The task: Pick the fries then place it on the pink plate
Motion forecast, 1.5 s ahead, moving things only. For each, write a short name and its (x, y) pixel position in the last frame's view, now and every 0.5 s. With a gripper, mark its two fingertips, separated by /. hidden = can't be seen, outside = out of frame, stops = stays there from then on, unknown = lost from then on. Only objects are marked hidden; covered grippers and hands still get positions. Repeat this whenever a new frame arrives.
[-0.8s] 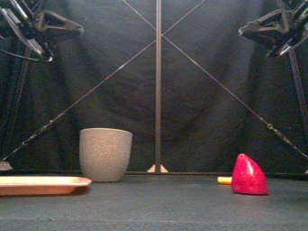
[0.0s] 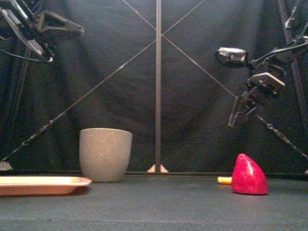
left gripper: (84, 30)/(82, 33) (84, 32)/(82, 34) (83, 37)/(81, 39) (81, 41)/(79, 43)
right gripper: (231, 126)/(234, 127) (235, 145)/(233, 144) (265, 161)/(239, 157) (253, 170)/(229, 169)

